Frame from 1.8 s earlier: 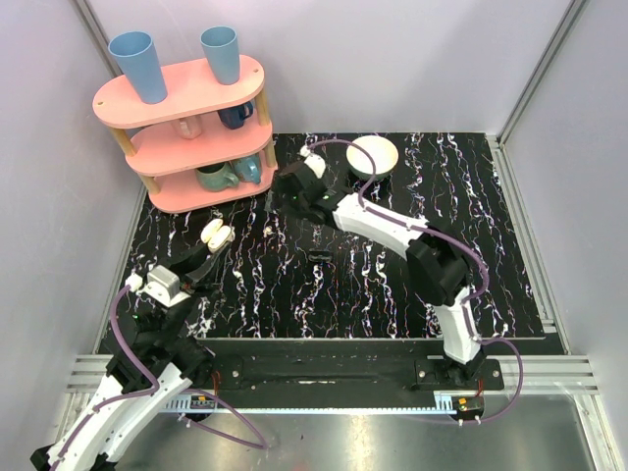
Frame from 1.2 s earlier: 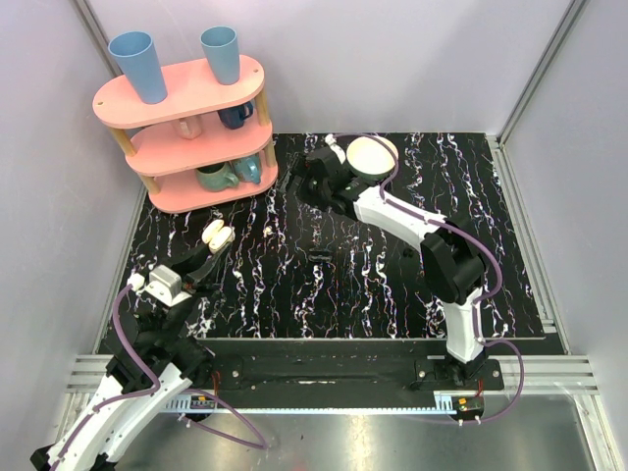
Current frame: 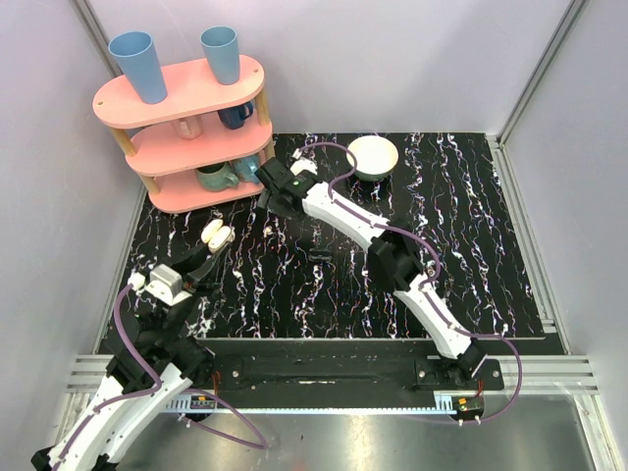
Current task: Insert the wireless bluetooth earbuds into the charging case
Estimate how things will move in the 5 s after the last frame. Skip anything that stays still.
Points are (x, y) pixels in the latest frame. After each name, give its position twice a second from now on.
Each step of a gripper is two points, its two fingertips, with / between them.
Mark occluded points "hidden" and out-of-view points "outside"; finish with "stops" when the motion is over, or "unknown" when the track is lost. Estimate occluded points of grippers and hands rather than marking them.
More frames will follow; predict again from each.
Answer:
right gripper: (259, 204)/(275, 214) (258, 214)/(275, 225) (257, 220)/(275, 229) (257, 224)/(275, 232) (258, 225)/(275, 233) (258, 225)/(275, 233) (259, 226)/(275, 234) (261, 229)/(275, 234) (263, 235)/(274, 237) stops

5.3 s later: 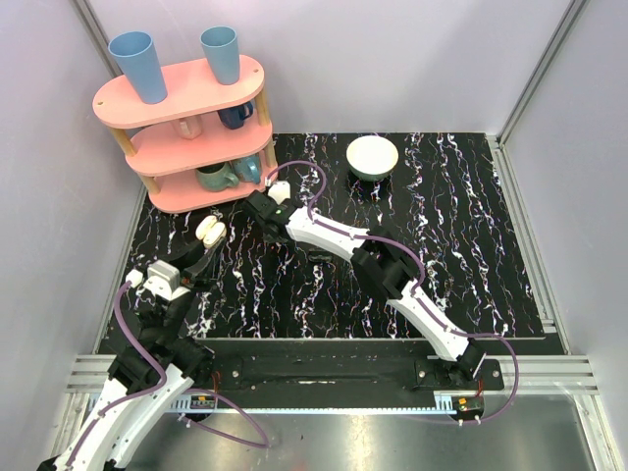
white charging case: (211, 231) (211, 231) (216, 229) (231, 227) (246, 226) stops
left gripper: (203, 239)/(223, 239) (203, 239)/(223, 239) (209, 237)/(228, 237) (223, 234)/(242, 236) (238, 233)/(257, 236) stops
right gripper: (267, 236)/(272, 238) (267, 236)/(272, 238) (283, 210)/(288, 213) (301, 195)/(305, 196) (300, 195)/(304, 194) (275, 213)/(278, 210) (256, 223)/(259, 220) (244, 223)/(247, 220) (242, 226)/(245, 223) stops

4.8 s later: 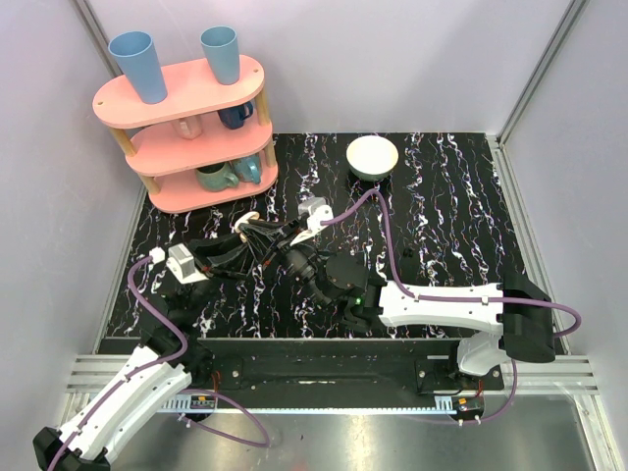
right gripper: (240, 227)/(243, 224) (240, 227)/(243, 224) (239, 227)/(242, 224) (238, 227)/(241, 224) (237, 230)/(239, 227) (236, 230)/(238, 227) (235, 231)/(240, 227) (234, 236)/(246, 227) (233, 239)/(251, 226) (253, 223)/(278, 209) (320, 226)/(326, 203)

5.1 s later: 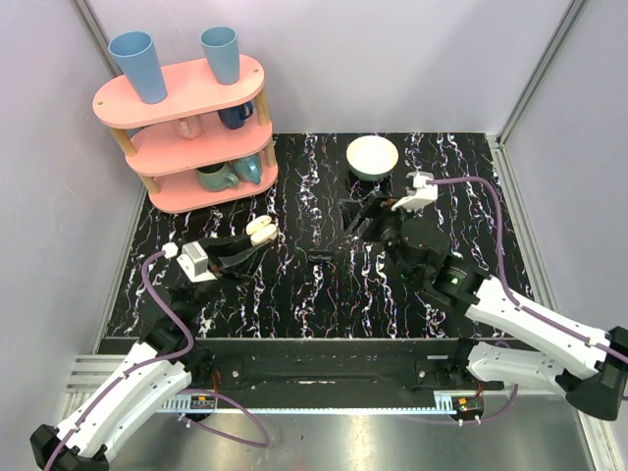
white charging case: (261, 231) (268, 239) (274, 245) (279, 248) (283, 250) (288, 238) (285, 227) (281, 227) (283, 239) (283, 243) (277, 241)
left gripper: (253, 235)/(272, 241) (260, 243)/(278, 251) (266, 247)/(283, 257) (272, 247)/(287, 258) (278, 247)/(291, 260) (283, 236)/(294, 247) (281, 225)/(290, 234) (276, 223)/(286, 233) (280, 234)/(289, 243) (280, 237)/(288, 246) (274, 234)/(282, 243)
right gripper: (343, 230)/(341, 203) (331, 235)/(325, 211) (320, 240)/(311, 218) (313, 245)/(302, 223) (306, 250)/(293, 228) (337, 249)/(325, 223) (355, 251)/(345, 225) (353, 255)/(343, 233) (349, 256)/(339, 235) (348, 258)/(338, 236) (342, 261)/(335, 240)

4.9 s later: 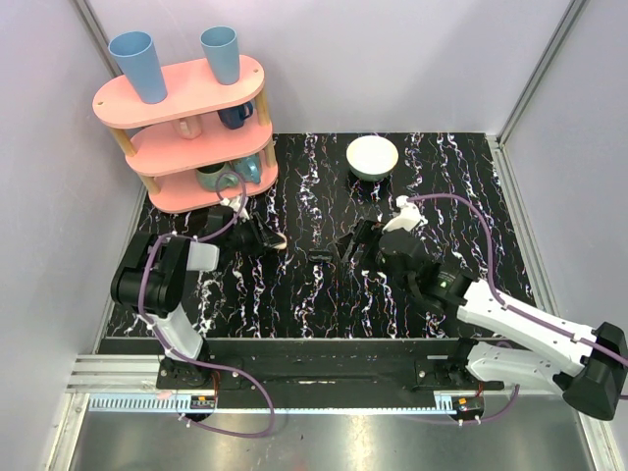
left gripper: (276, 235)/(283, 243) (264, 227)/(275, 241) (242, 209)/(260, 212) (239, 222)/(257, 231) stops
right gripper: (343, 262)/(336, 241) (333, 256)/(335, 234) (330, 272)/(317, 246) (330, 277)/(311, 255) (333, 275)/(314, 255) (333, 274)/(313, 255) (334, 274)/(314, 255) (336, 278)/(314, 258) (334, 277)/(311, 258) (324, 268)/(310, 254) (324, 266)/(312, 253)

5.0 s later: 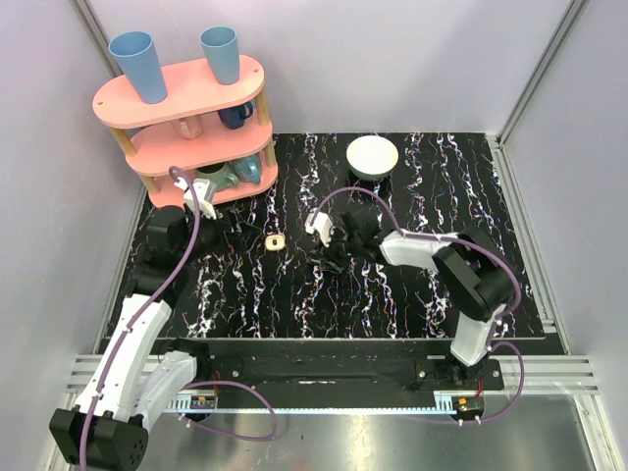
black charging case: (319, 256) (321, 238) (323, 236) (325, 235) (326, 235) (327, 235) (328, 235) (328, 235) (326, 235) (316, 233) (299, 231)
left gripper: (242, 223)/(261, 232) (262, 222)/(278, 232) (292, 234)/(305, 243) (313, 236)/(322, 247) (322, 233)/(330, 244) (325, 232)/(332, 243) (326, 233)/(333, 242) (327, 234)/(334, 241) (326, 234)/(332, 241) (314, 230)/(321, 240) (297, 227)/(305, 239)
right gripper: (324, 266)/(312, 253) (321, 245)/(317, 233) (323, 242)/(319, 231) (325, 240)/(322, 230) (327, 240)/(324, 230) (328, 241)/(325, 230) (328, 241)/(326, 230) (329, 242)/(326, 230) (329, 245)/(330, 228) (330, 254)/(342, 221) (326, 244)/(325, 221)

